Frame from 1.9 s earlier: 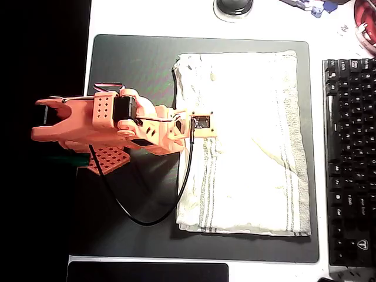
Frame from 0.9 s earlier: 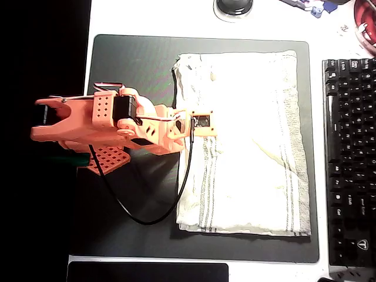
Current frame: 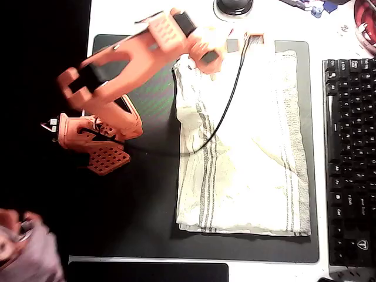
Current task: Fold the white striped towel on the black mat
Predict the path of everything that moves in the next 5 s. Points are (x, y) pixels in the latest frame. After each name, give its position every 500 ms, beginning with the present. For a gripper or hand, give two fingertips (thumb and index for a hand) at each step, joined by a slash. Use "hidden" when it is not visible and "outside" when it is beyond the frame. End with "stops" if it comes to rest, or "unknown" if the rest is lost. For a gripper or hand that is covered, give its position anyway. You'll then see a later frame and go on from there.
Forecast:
white striped towel: (241, 143) (241, 143) (241, 143) (242, 145) (243, 149) (244, 153) (244, 173) (244, 194) (242, 196) stops
orange robot gripper: (215, 74)/(216, 66) (217, 75)/(219, 63) (219, 75)/(222, 60) (222, 79)/(226, 64) (229, 88)/(231, 77) (235, 97)/(236, 90) (236, 137)/(237, 132) (230, 196)/(233, 191) (224, 218)/(226, 213) (208, 220)/(211, 216) (186, 214)/(189, 210)
human hand: (7, 248)/(26, 216) (21, 243)/(43, 213) (34, 239)/(61, 209) (42, 236)/(72, 207) outside outside outside outside outside outside outside

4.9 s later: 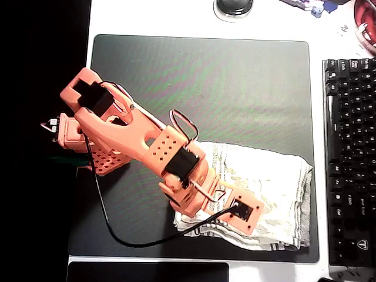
orange robot gripper: (189, 211)/(192, 206) (201, 220)/(204, 215) (228, 221)/(230, 216) (255, 221)/(257, 217) (262, 217)/(264, 212) (251, 189)/(253, 184) (239, 165)/(240, 159) (230, 161)/(231, 156) (227, 162)/(229, 157) (216, 155)/(217, 149) (198, 151)/(198, 146)

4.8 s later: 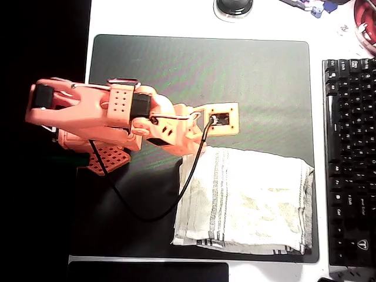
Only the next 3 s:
orange robot gripper: (204, 152)/(204, 147) (192, 150)/(192, 145) (183, 148)/(183, 143) stops

